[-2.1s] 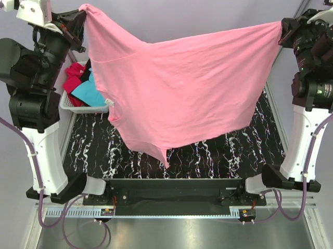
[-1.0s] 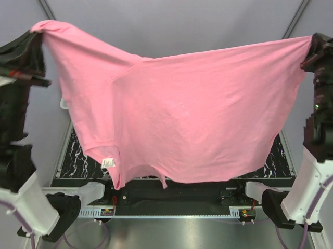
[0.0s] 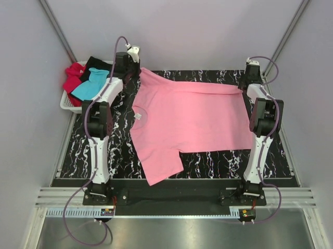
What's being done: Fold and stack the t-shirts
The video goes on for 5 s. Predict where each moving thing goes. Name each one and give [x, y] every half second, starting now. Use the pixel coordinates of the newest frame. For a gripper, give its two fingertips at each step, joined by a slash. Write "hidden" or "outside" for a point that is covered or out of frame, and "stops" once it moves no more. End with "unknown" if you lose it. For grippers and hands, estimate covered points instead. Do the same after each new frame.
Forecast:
pink t-shirt: [186, 120] [186, 118] [186, 119] [186, 119] [186, 119] [186, 119] [187, 120] [188, 121] [188, 124] [188, 126] [188, 127]
robot's left gripper: [140, 71]/[140, 71] [142, 64]/[142, 64] [144, 70]/[144, 70] [143, 68]/[143, 68] [148, 71]/[148, 71] [147, 71]/[147, 71] [144, 75]/[144, 75] [142, 79]/[142, 79] [140, 89]/[140, 89] [140, 98]/[140, 98] [138, 102]/[138, 102]
robot's right gripper: [244, 86]/[244, 86] [244, 76]/[244, 76] [242, 76]/[242, 76] [245, 77]/[245, 77] [243, 76]/[243, 76] [242, 74]/[242, 74] [246, 78]/[246, 78] [247, 79]/[247, 79] [248, 81]/[248, 81] [248, 86]/[248, 86] [249, 86]/[249, 86]

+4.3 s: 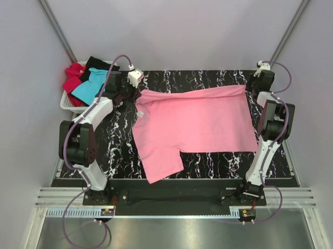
robot's left gripper: [140, 95]/[140, 95] [139, 101]/[139, 101] [138, 102]/[138, 102] [137, 96]/[137, 96] [138, 84]/[138, 84] [138, 86]/[138, 86] [137, 92]/[137, 92] [137, 92]/[137, 92] [137, 96]/[137, 96] [137, 95]/[137, 95] [137, 91]/[137, 91]

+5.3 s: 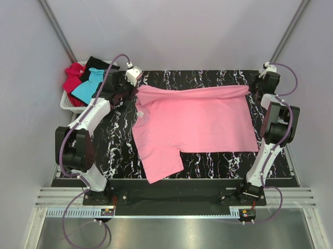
robot's left gripper: [137, 91]/[137, 91] [137, 92]/[137, 92] [137, 92]/[137, 92] [137, 91]/[137, 91] [137, 92]/[137, 92] [136, 94]/[136, 94] [134, 100]/[134, 100] [126, 98]/[137, 109] [119, 89]/[137, 94] [141, 102]/[155, 97] [140, 107]/[152, 101]
robot's right gripper: [251, 85]/[251, 85] [251, 85]/[251, 85] [251, 85]/[251, 85] [251, 85]/[251, 85] [251, 85]/[251, 85] [250, 88]/[250, 88] [250, 88]/[250, 88] [245, 90]/[258, 94] [247, 83]/[261, 89] [233, 90]/[241, 94] [237, 107]/[244, 109]

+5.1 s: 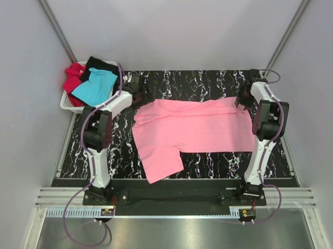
robot's left gripper: [139, 107]/[152, 101] [139, 107]/[151, 101] [142, 105]/[154, 99] [146, 108]/[152, 104] [142, 108]/[147, 103] [136, 102]/[148, 96] [132, 115]/[145, 110] [130, 115]/[138, 109] [132, 118]/[138, 114] [136, 116]/[136, 116] [138, 117]/[138, 117]
robot's right gripper: [237, 107]/[244, 109] [241, 115]/[246, 117] [242, 102]/[251, 105] [235, 104]/[238, 106] [236, 105]/[240, 107] [238, 100]/[246, 104] [240, 106]/[250, 111] [240, 109]/[250, 113] stops

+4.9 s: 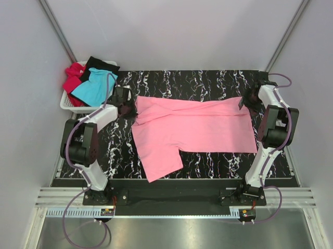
robot's left gripper: [137, 116]/[137, 116] [143, 127]/[146, 128] [139, 105]/[152, 107] [144, 110]/[154, 111] [145, 113]/[153, 115] [149, 115]/[150, 115] [151, 116]/[151, 116] [158, 128]/[158, 128] [157, 131]/[164, 138] [143, 105]/[156, 106] [144, 114]/[153, 117]

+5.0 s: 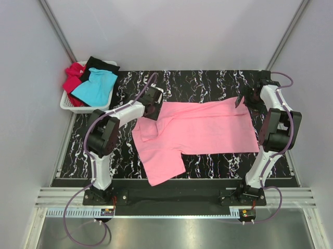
robot's left gripper: [146, 115]/[154, 117] [151, 118]/[156, 119] [158, 123]/[162, 125] [165, 127]/[177, 135] [146, 107]/[160, 107] [144, 113]/[158, 110] [143, 113]/[156, 110] [142, 113]/[155, 109] [142, 113]/[155, 109] stops
robot's right gripper: [237, 107]/[252, 114] [237, 108]/[252, 115] [237, 108]/[252, 115] [237, 109]/[251, 116] [230, 101]/[244, 107] [227, 110]/[242, 113] [235, 112]/[249, 115] [245, 113]/[250, 114] stops

